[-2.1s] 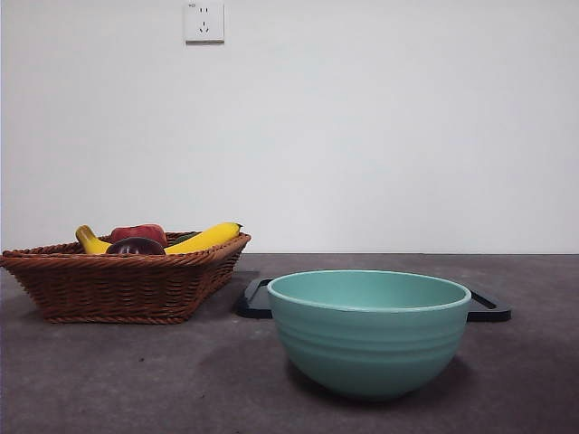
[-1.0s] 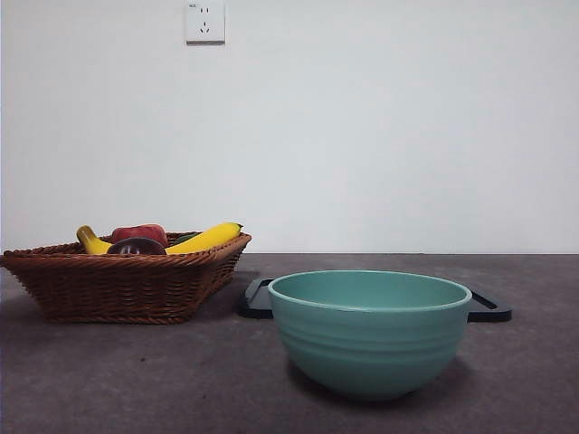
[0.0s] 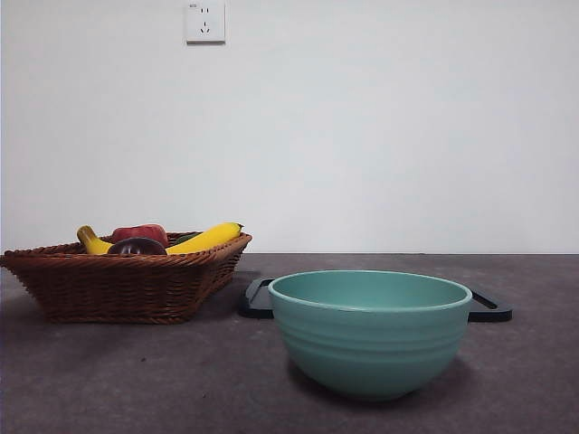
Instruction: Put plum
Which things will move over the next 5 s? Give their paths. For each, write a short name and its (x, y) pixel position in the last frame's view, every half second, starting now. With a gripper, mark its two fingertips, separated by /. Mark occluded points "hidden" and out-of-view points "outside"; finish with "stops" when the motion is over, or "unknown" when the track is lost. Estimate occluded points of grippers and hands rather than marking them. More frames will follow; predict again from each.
dark purple plum: (137, 261) (137, 261) (137, 261) (137, 260) (140, 232) (300, 99) (357, 271) (365, 306) (364, 317) stops
left black gripper: outside (5, 72)/(77, 23) (89, 192)/(159, 177) (110, 269)/(173, 262) (121, 242)/(169, 249) (273, 128)/(341, 99) (324, 281)/(398, 292) (332, 315)/(404, 329) (335, 287)/(407, 294) (356, 175)/(419, 160) outside

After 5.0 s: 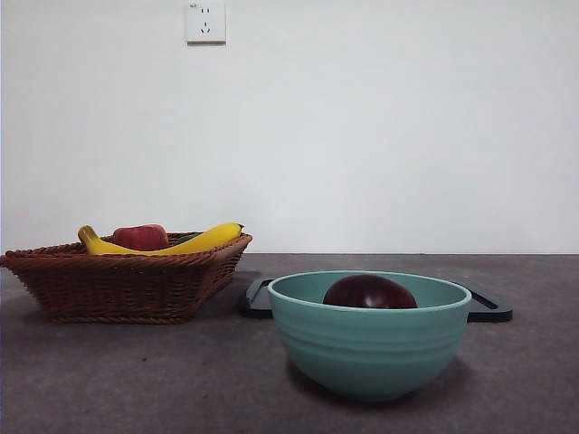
dark purple plum: (368, 315) (368, 315) (368, 315) (368, 315) (372, 312) (342, 213) (357, 236) (359, 263) stops
teal ribbed bowl: (368, 335) (368, 335) (368, 335) (368, 335) (372, 332) (342, 225) (357, 244) (359, 273) stops
left black gripper: outside (87, 48)/(117, 0) (81, 64)/(113, 0) stops
right black gripper: outside outside outside (419, 289)/(458, 299) (420, 300)/(437, 299) (387, 209)/(400, 210) (396, 232)/(403, 233) (397, 251)/(409, 253) (420, 144)/(452, 154) outside outside

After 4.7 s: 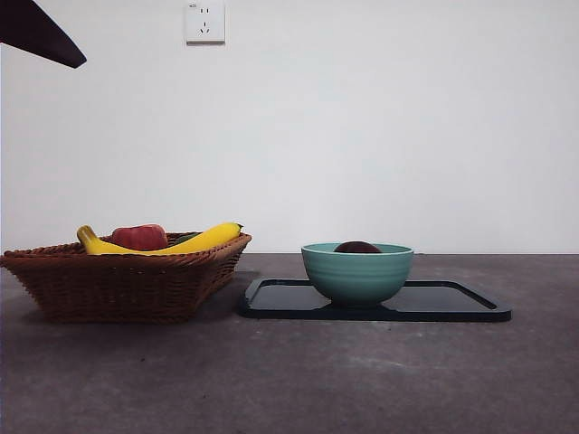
dark purple plum: (357, 264) (357, 264) (357, 264) (357, 264) (357, 264) (358, 264) (355, 264) (349, 253) (295, 83) (194, 19) (143, 144)
left black gripper: (81, 64)/(113, 0) (81, 64)/(113, 0) (106, 51)/(138, 0) (212, 52)/(252, 10) (302, 155)/(348, 126) (339, 238)/(383, 230) (345, 262)/(384, 263) (344, 253)/(384, 258) (285, 87)/(329, 78) (184, 23)/(229, 9) (136, 142)/(180, 137)

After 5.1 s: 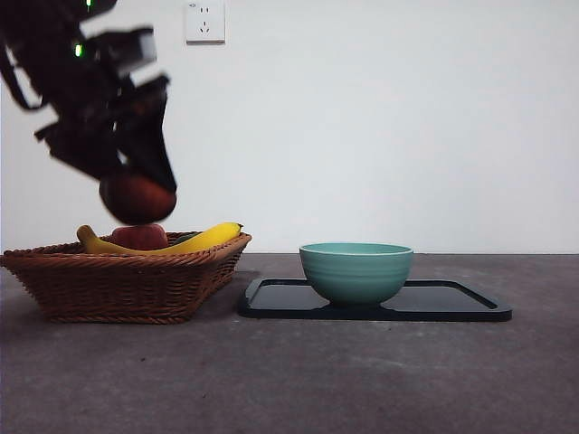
dark purple plum: (138, 196) (143, 260) stops
teal ribbed bowl: (357, 274) (357, 274) (357, 274) (357, 274) (357, 274) (357, 274) (357, 274) (357, 274) (357, 255) (366, 139) (369, 255)
left black gripper: (131, 192)/(174, 190) (131, 263)/(173, 266) (133, 189)/(179, 182) (95, 61)/(137, 53) (55, 13)/(94, 0) (38, 19)/(77, 0) stops
right black gripper: outside outside outside outside outside outside (421, 153)/(464, 174) (391, 247)/(420, 256) (397, 245)/(406, 248) (412, 128)/(423, 131) (412, 226)/(425, 225)

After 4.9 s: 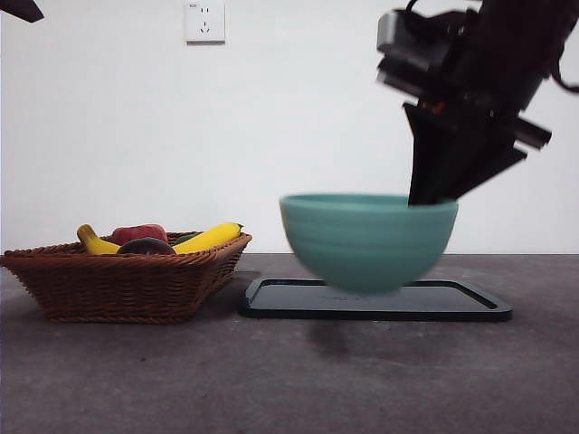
teal ribbed bowl: (368, 242) (372, 304) (371, 328) stops
right black gripper: (411, 213)/(423, 212) (417, 276)/(429, 274) (408, 276)/(440, 279) (483, 125)/(524, 149) (570, 6)/(577, 41) outside outside outside outside outside outside

